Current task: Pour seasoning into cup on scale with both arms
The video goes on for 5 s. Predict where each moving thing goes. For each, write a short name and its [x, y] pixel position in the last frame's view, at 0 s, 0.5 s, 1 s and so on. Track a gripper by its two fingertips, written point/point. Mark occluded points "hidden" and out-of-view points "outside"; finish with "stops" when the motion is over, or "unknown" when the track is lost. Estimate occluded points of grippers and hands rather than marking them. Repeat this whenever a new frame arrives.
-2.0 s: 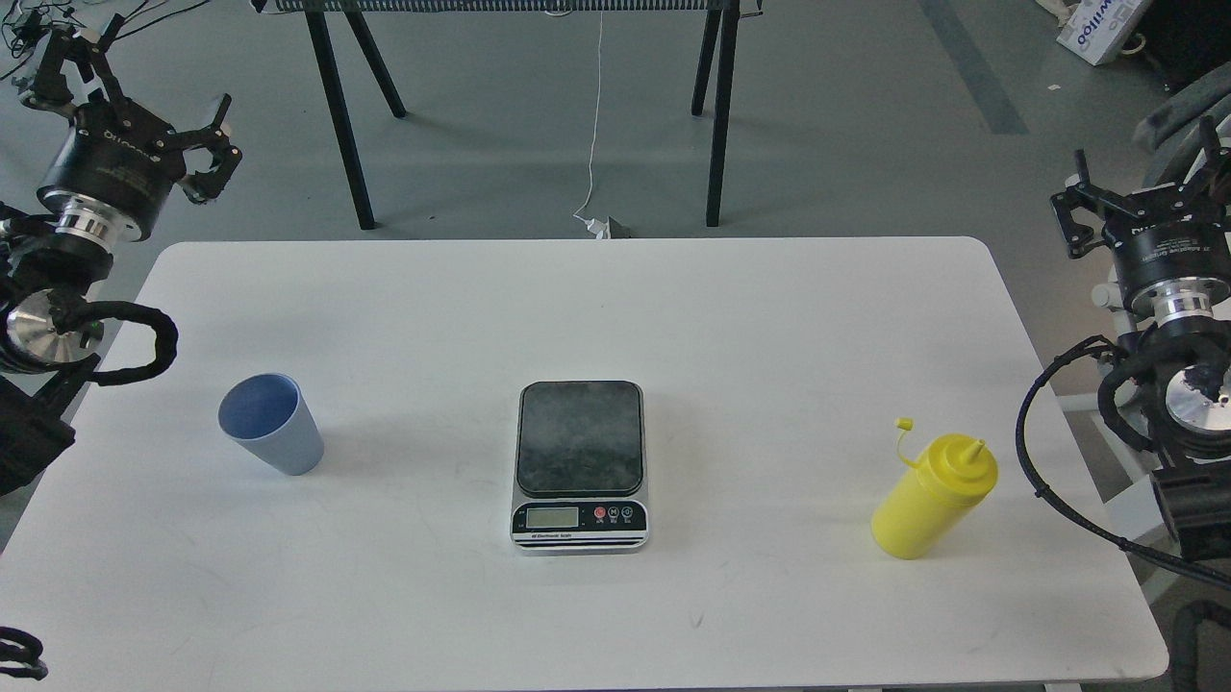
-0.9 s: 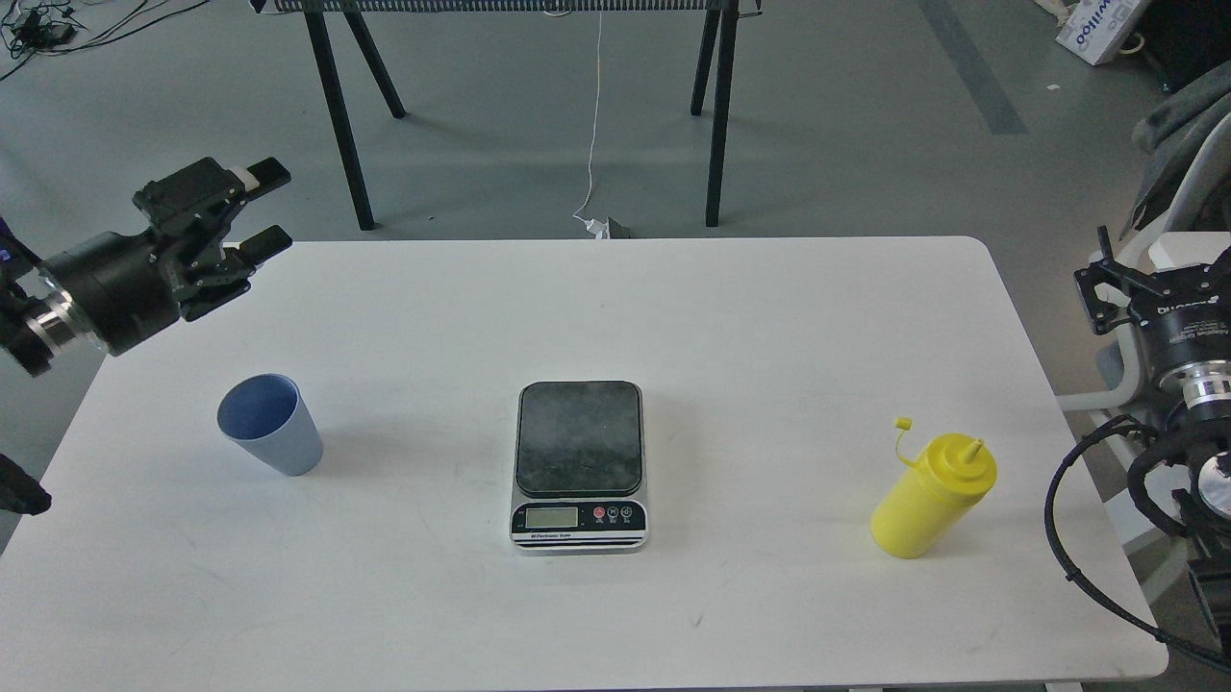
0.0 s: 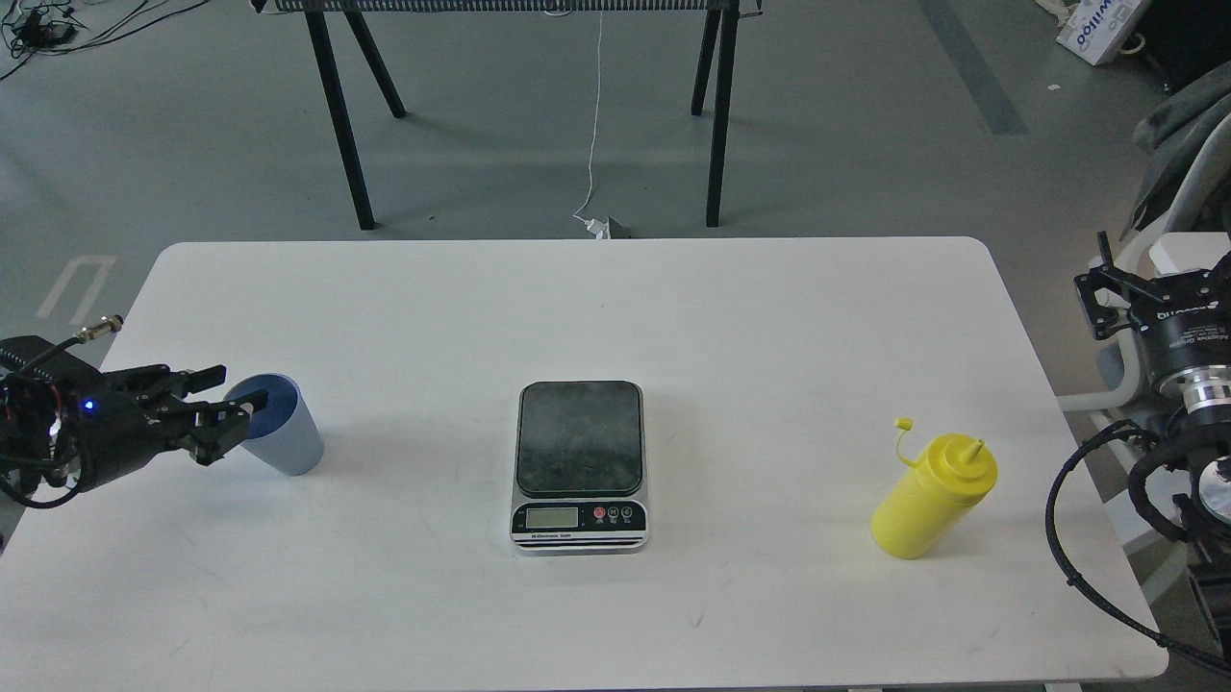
blue plastic cup: [273, 423] [283, 423] [426, 333] [519, 364] [570, 391] [565, 396] stops
robot's left gripper: [267, 399]/[240, 382] [260, 396]/[256, 394] [418, 296]/[415, 294] [572, 336]/[570, 333] [563, 359]/[559, 354] [568, 380]/[541, 342] [594, 187]/[542, 183] outside outside/[355, 49] stops
robot's right gripper: [1229, 207]/[1114, 231] outside/[1117, 233] outside/[1125, 239] outside/[1163, 245] outside/[1163, 248] outside/[1163, 248] outside/[1155, 275] [1207, 365]/[1094, 388] [1083, 492]/[984, 505] [985, 525]/[896, 543] [950, 487]/[872, 499]

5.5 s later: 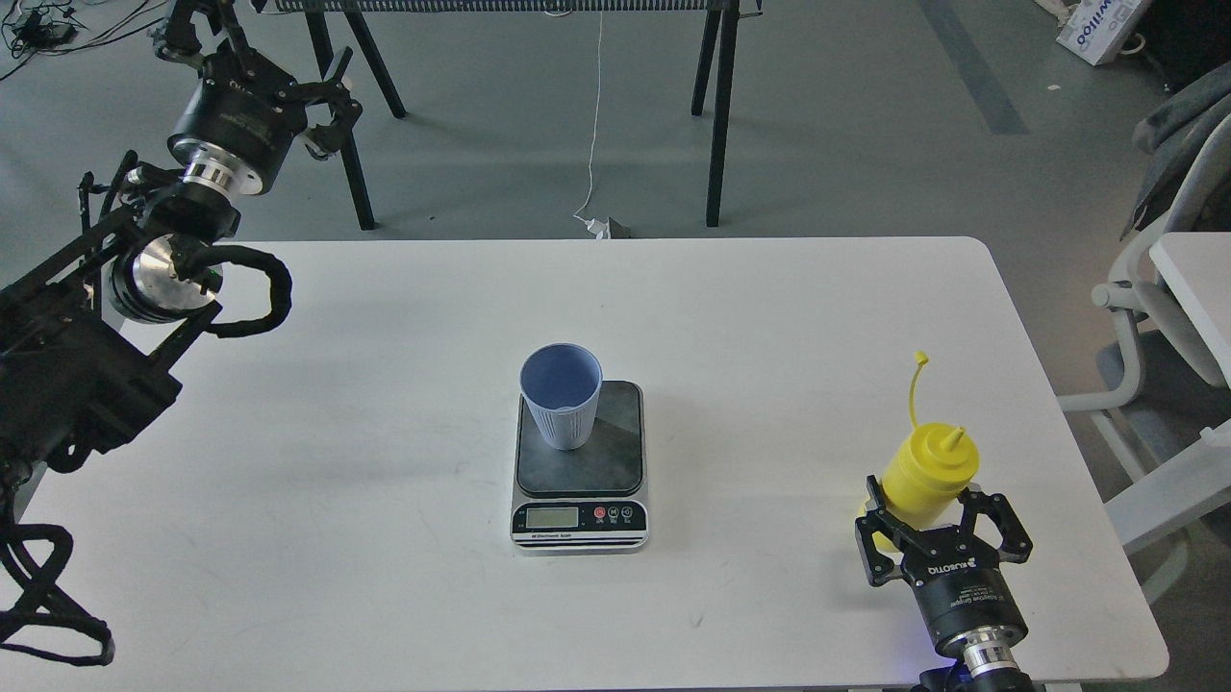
yellow squeeze bottle: [919, 488] [973, 331] [896, 167] [756, 180] [649, 225] [591, 241] [561, 237] [602, 179] [698, 83] [913, 150] [952, 259]
robot's left gripper: outside/[346, 50] outside/[333, 44] outside/[328, 43] [243, 23]/[323, 98] [246, 13]/[327, 89] [229, 9]/[312, 85] [218, 5]/[302, 82] outside/[293, 75] outside/[277, 69] stops
robot's right gripper: [940, 462]/[887, 470] [968, 353]/[934, 362] [889, 123]/[869, 150] [732, 141]/[736, 162] [623, 224]/[639, 229] [557, 250]/[573, 248] [541, 257]/[558, 250] [530, 239]/[547, 232] [672, 65]/[688, 70] [918, 118]/[913, 140] [951, 231]/[930, 247]

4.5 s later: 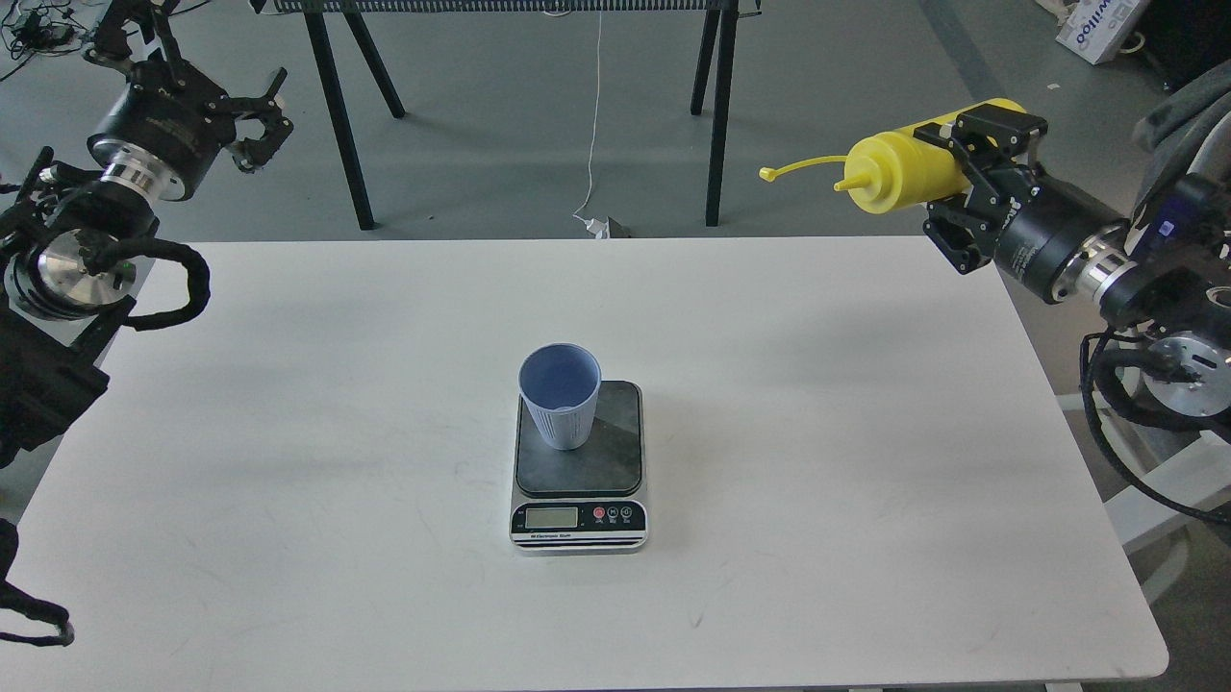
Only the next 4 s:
yellow squeeze bottle: [933, 158] [954, 269] [956, 378] [953, 402] [949, 426] [946, 436] stops
robot's right gripper: [921, 131]/[915, 154] [954, 244]/[932, 259] [958, 361]/[932, 368] [950, 372]/[905, 386] [971, 401]/[894, 424] [1009, 460]/[928, 484] [1184, 415]/[1090, 452] outside/[1195, 145] unknown

